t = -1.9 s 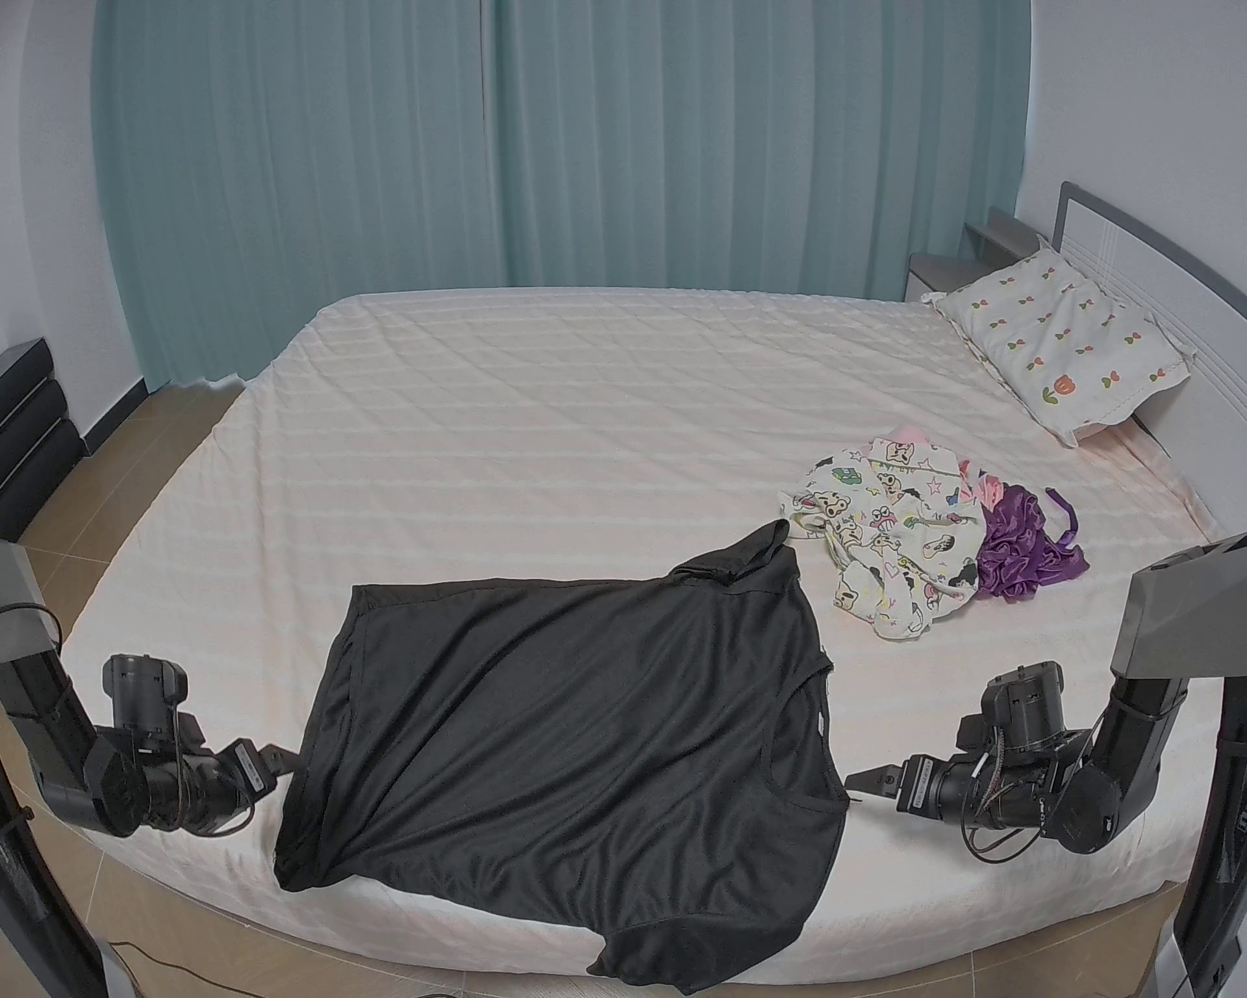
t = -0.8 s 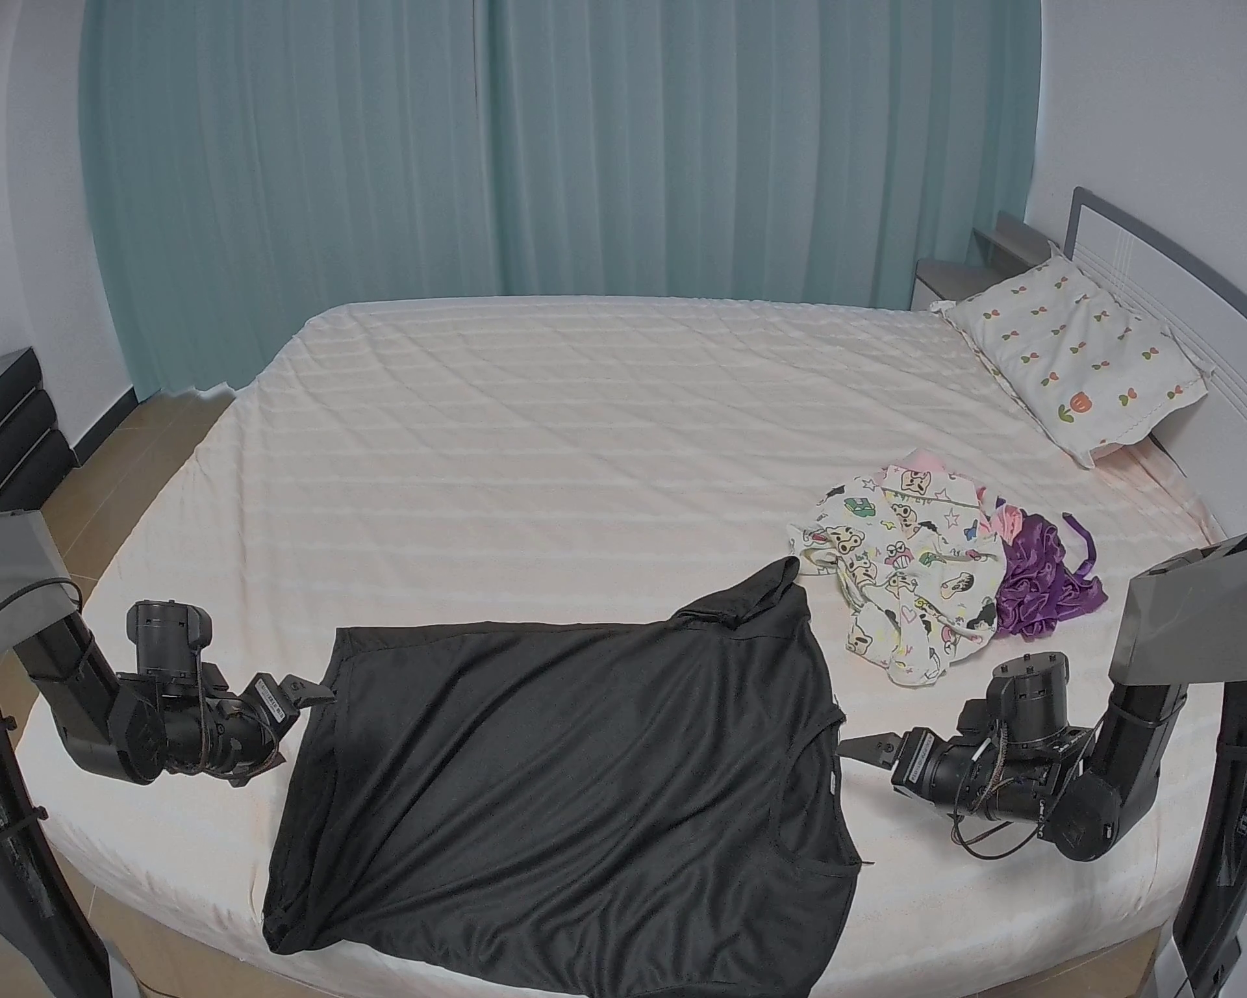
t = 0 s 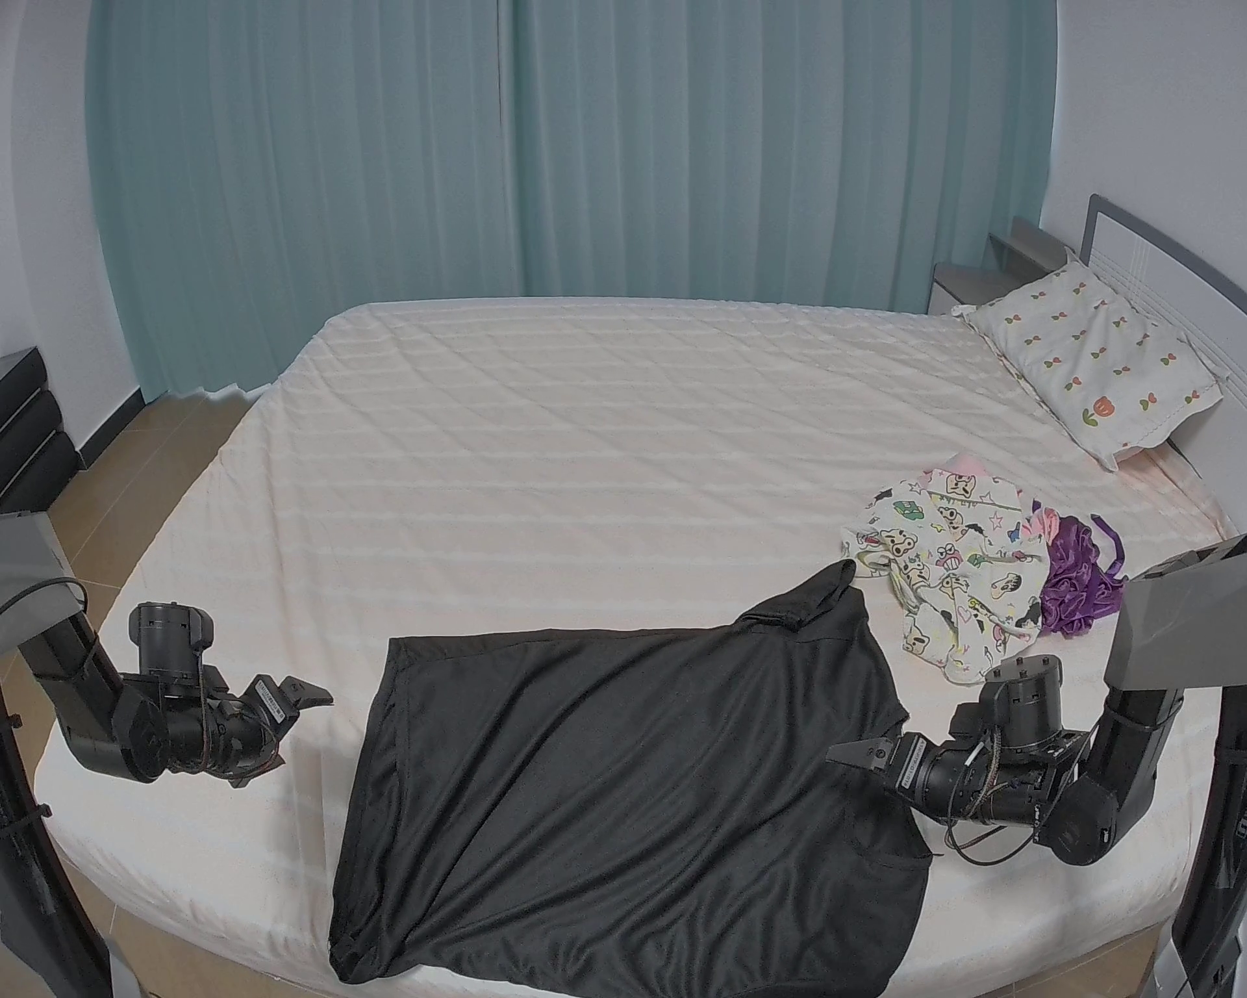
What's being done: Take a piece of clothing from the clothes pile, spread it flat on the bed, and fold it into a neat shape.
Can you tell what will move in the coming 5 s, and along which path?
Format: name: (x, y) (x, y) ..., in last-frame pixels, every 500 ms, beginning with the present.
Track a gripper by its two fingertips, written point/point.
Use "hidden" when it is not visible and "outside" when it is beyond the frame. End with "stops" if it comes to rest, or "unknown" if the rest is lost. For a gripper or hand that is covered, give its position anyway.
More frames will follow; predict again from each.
black T-shirt: (653, 823) (653, 858) (653, 858) (653, 858) (652, 855) (644, 847) stops
robot's left gripper: (283, 758)/(331, 700) (328, 730)/(377, 668) (372, 702)/(431, 659) (386, 716)/(451, 684) (406, 686)/(410, 684) (380, 621)/(382, 619) (369, 600)/(371, 597) (367, 608)/(370, 605) (366, 621)/(368, 618) stops
robot's right gripper: (835, 749)/(891, 786) (834, 750)/(890, 787) (835, 751)/(891, 788) (835, 744)/(890, 781) (838, 747)/(893, 783) (831, 698)/(885, 737) (820, 611)/(876, 657) (780, 592)/(839, 636) (745, 602)/(807, 643) (737, 541)/(793, 586) (746, 524)/(802, 566)

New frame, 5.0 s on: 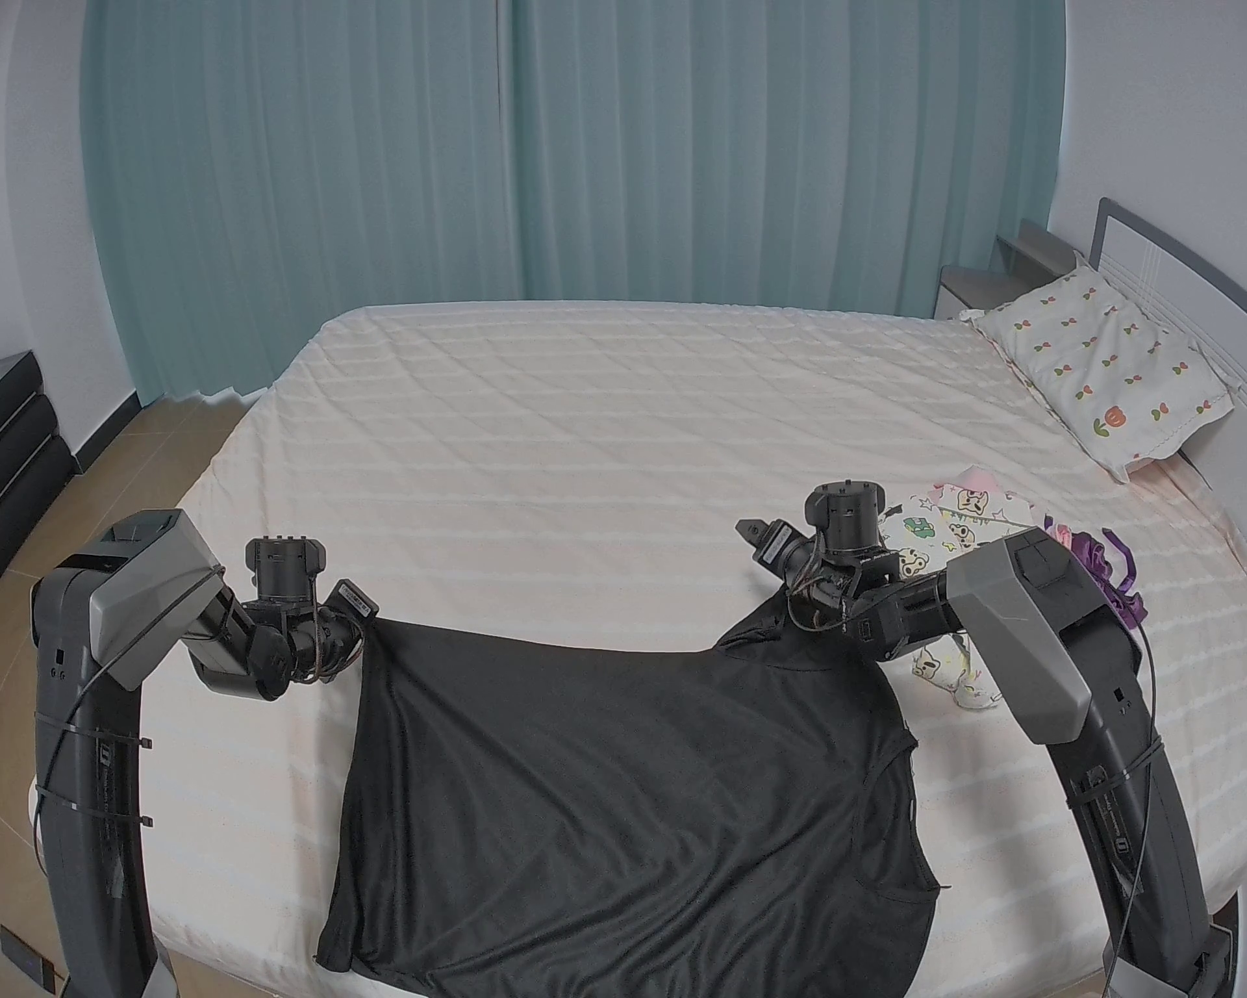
black T-shirt: (639, 838) (639, 838) (639, 838) (639, 837) (639, 834) (639, 834) (639, 834) (641, 818) (641, 804) (640, 803) (641, 787)
robot's left gripper: (365, 623)/(367, 620) (364, 624)/(367, 620) (364, 624)/(366, 621) (364, 624)/(367, 621) (364, 624)/(367, 621) (364, 623)/(367, 620) (364, 622)/(367, 619) (359, 621)/(361, 618) (362, 594)/(364, 591) (363, 628)/(392, 597) (341, 626)/(387, 575)
robot's right gripper: (746, 524)/(802, 566) (726, 595)/(790, 627) (730, 612)/(797, 641) (708, 563)/(767, 605) (739, 508)/(789, 554) (796, 555)/(854, 584) (805, 606)/(850, 626) (845, 561)/(848, 563) (842, 518)/(845, 520) (808, 553)/(841, 573) (825, 561)/(879, 594)

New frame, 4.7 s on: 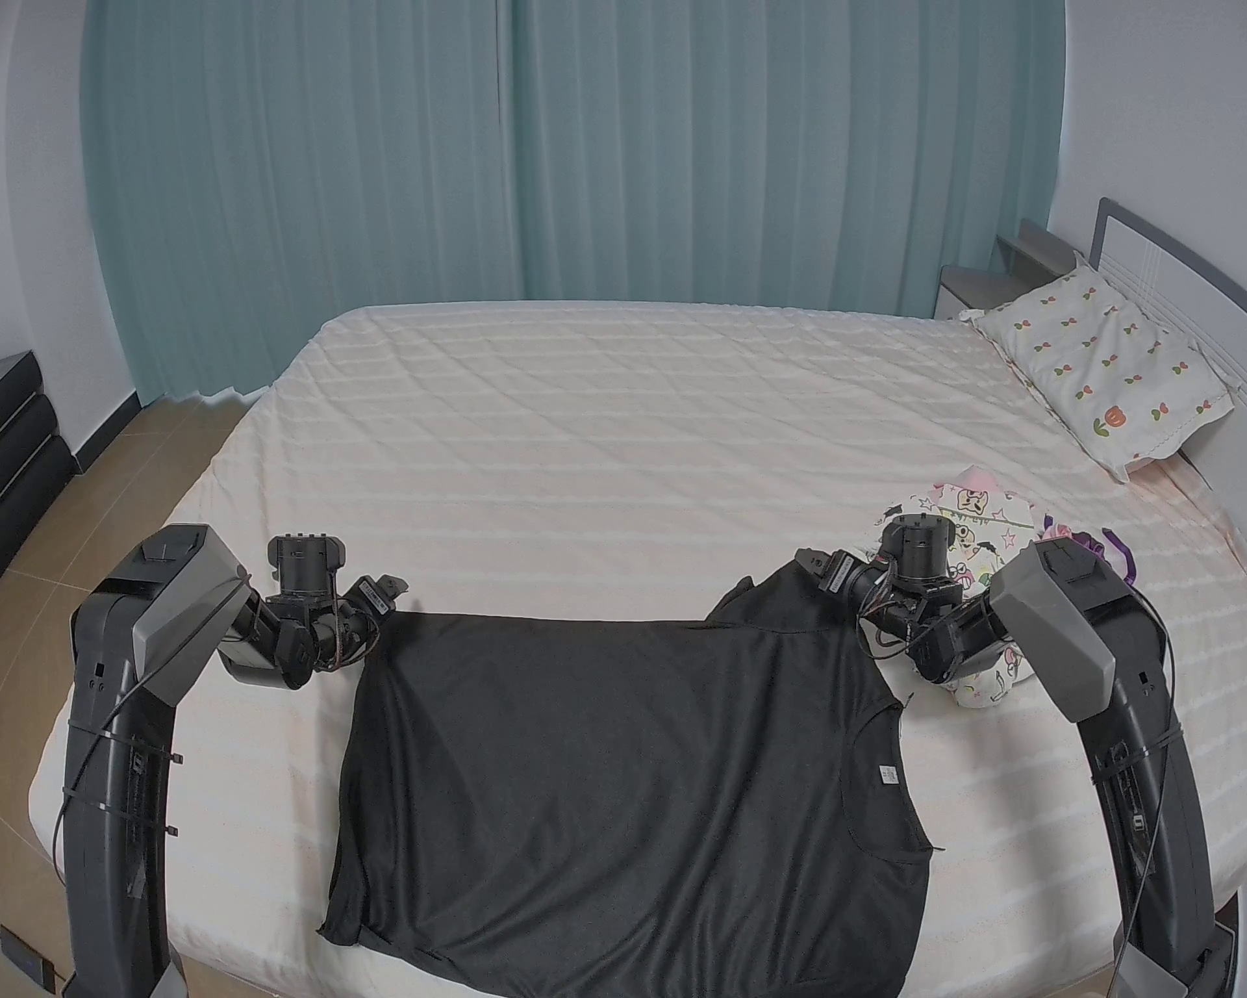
black T-shirt: (639, 805) (643, 775) (646, 745) (646, 715) (643, 709) (638, 710) stops
robot's left gripper: (355, 637)/(401, 589) (330, 638)/(377, 584) (313, 731)/(364, 677) (321, 792)/(393, 761) (296, 806)/(376, 791) (244, 825)/(326, 821) (235, 824)/(314, 822) (229, 811)/(305, 808) (210, 809)/(284, 816) (289, 788)/(353, 757) (304, 789)/(374, 764)
robot's right gripper: (806, 553)/(858, 583) (831, 582)/(887, 618) (852, 691)/(911, 736) (844, 743)/(902, 784) (834, 759)/(894, 797) (833, 770)/(895, 802) (834, 775)/(897, 806) (835, 777)/(898, 808) (837, 779)/(901, 809) (839, 780)/(904, 805) (835, 779)/(903, 799)

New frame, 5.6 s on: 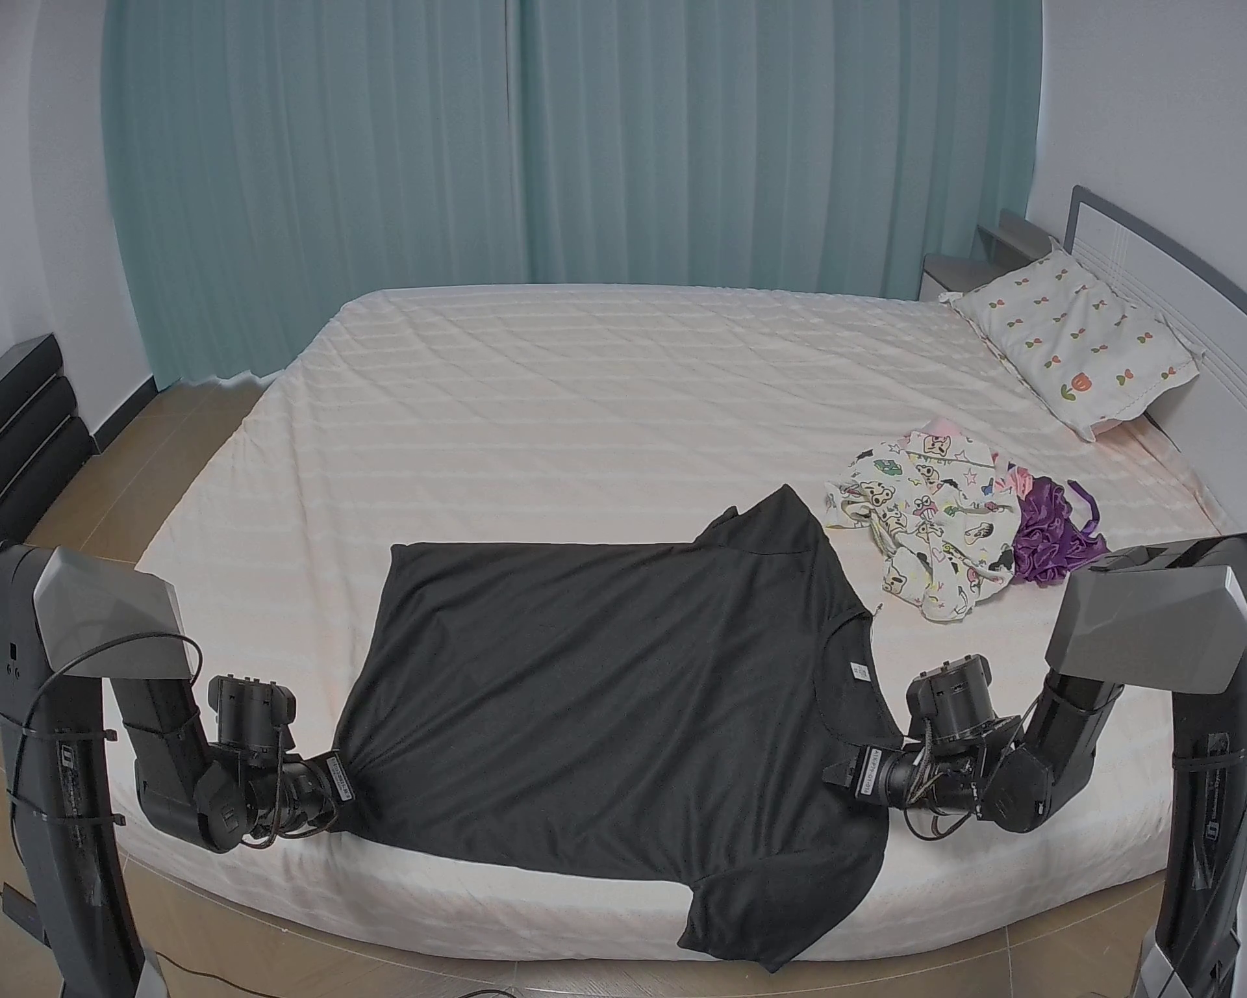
black T-shirt: (631, 711) (635, 704) (635, 694) (635, 694) (635, 694) (635, 694) (640, 703) (645, 714) (649, 725) stops
robot's left gripper: (340, 783)/(344, 782) (346, 790)/(350, 788) (359, 796)/(363, 794) (359, 796)/(364, 795) (359, 796)/(364, 794) (360, 795)/(364, 793) (359, 796)/(363, 794) (344, 817)/(348, 817) (346, 826)/(351, 825) (345, 828)/(351, 827) (327, 845)/(397, 831)
robot's right gripper: (828, 771)/(884, 784) (873, 713)/(876, 714) (850, 664)/(866, 667) (849, 722)/(912, 731) (818, 843)/(886, 835) (818, 861)/(876, 851) (879, 876)/(883, 875) (906, 905)/(910, 904) (920, 930)/(924, 929) (906, 950)/(911, 948) (904, 946)/(909, 944)

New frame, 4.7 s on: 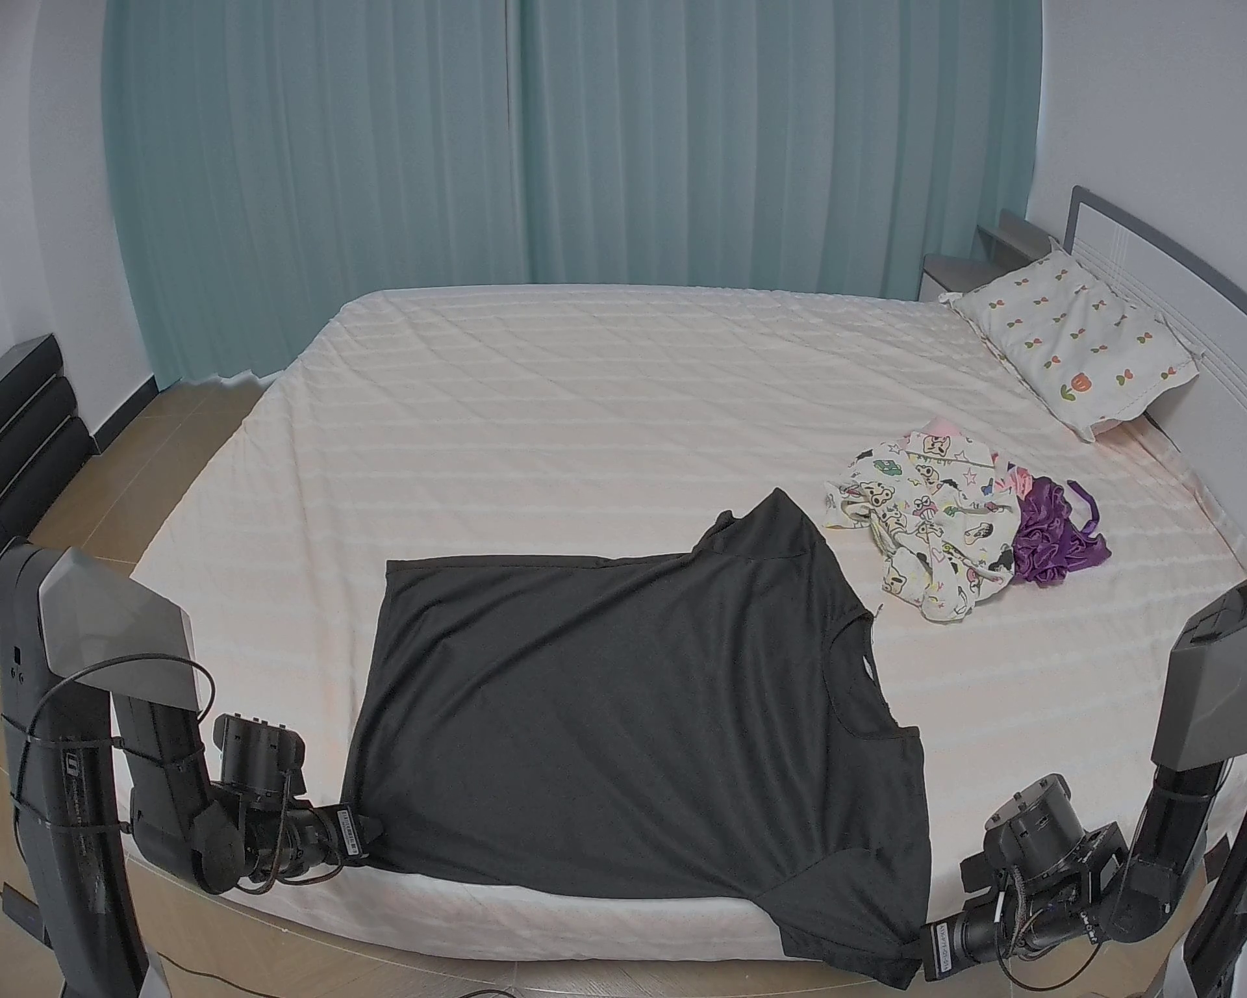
black T-shirt: (649, 731) (647, 731) (647, 731) (648, 731) (648, 741) (646, 746) (644, 741) (642, 726) (640, 715) (640, 705) (640, 695)
robot's left gripper: (324, 833)/(372, 826) (320, 855)/(391, 850) (319, 854)/(392, 854) (353, 859)/(362, 860) (330, 865)/(335, 865) (322, 893)/(327, 894) (319, 875)/(324, 875) (326, 833)/(331, 832) (308, 828)/(313, 827) (301, 790)/(307, 789) (328, 717)/(333, 715)
robot's right gripper: (907, 949)/(911, 947) (903, 944)/(908, 942) (903, 943)/(907, 942) (903, 942)/(908, 941) (920, 958)/(925, 957) (930, 956)/(934, 954) (932, 913)/(936, 912) (921, 833)/(925, 833) (931, 777)/(935, 777) (946, 773)/(950, 772) (911, 701)/(915, 702)

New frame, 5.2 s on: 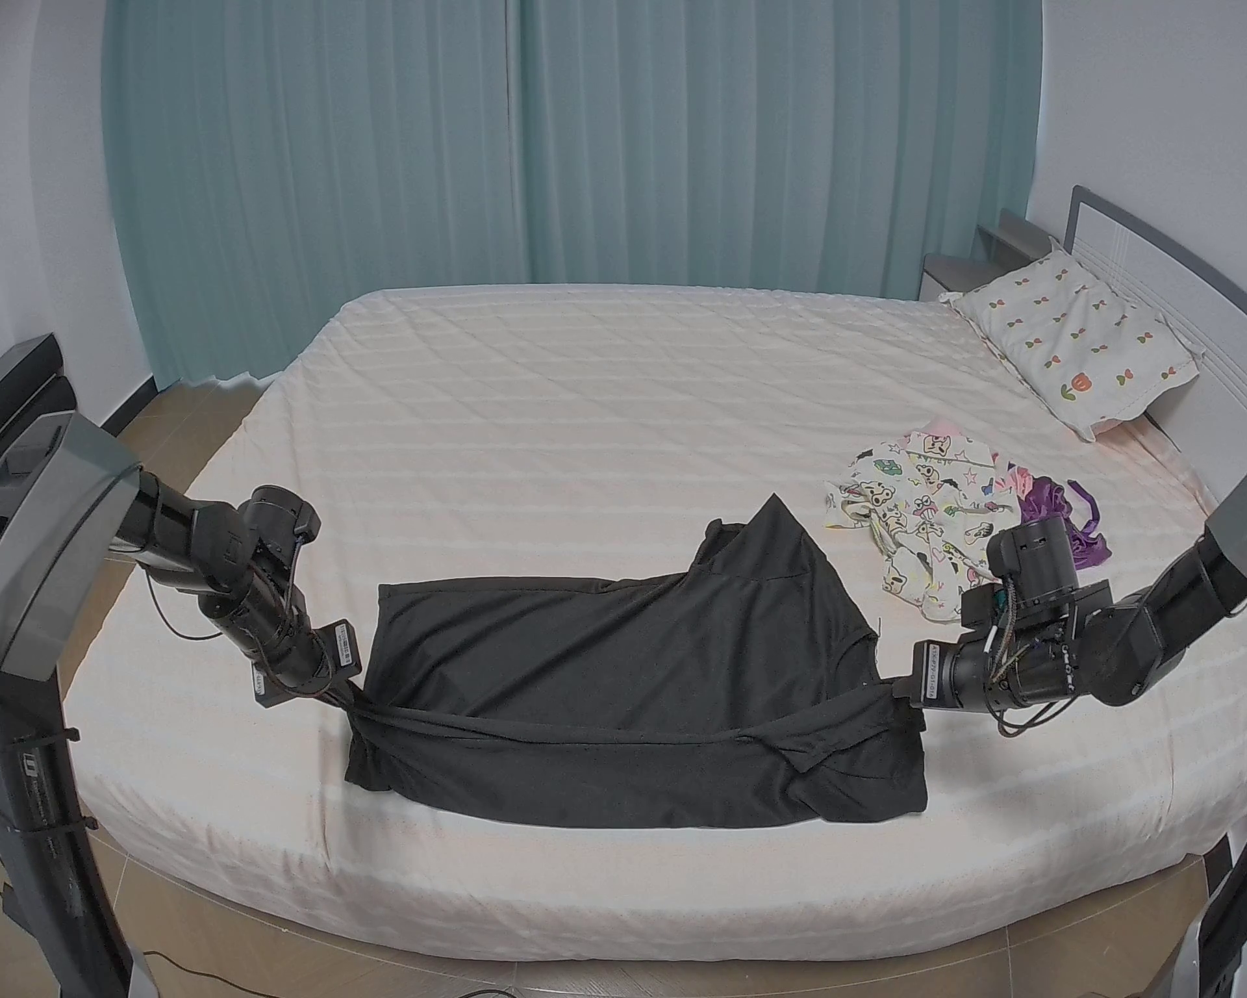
robot's left gripper: (342, 702)/(347, 701) (348, 691)/(366, 685) (324, 706)/(394, 669) (341, 722)/(399, 662) (351, 737)/(407, 674) (355, 746)/(413, 684) (358, 751)/(416, 689) stops
robot's right gripper: (897, 688)/(901, 688) (862, 685)/(878, 688) (823, 661)/(886, 704) (790, 691)/(854, 737) (799, 708)/(828, 726) (825, 718)/(829, 721) (789, 689)/(854, 729) (783, 692)/(851, 737) (821, 704)/(824, 707) (837, 688)/(841, 691) (825, 762)/(875, 783)

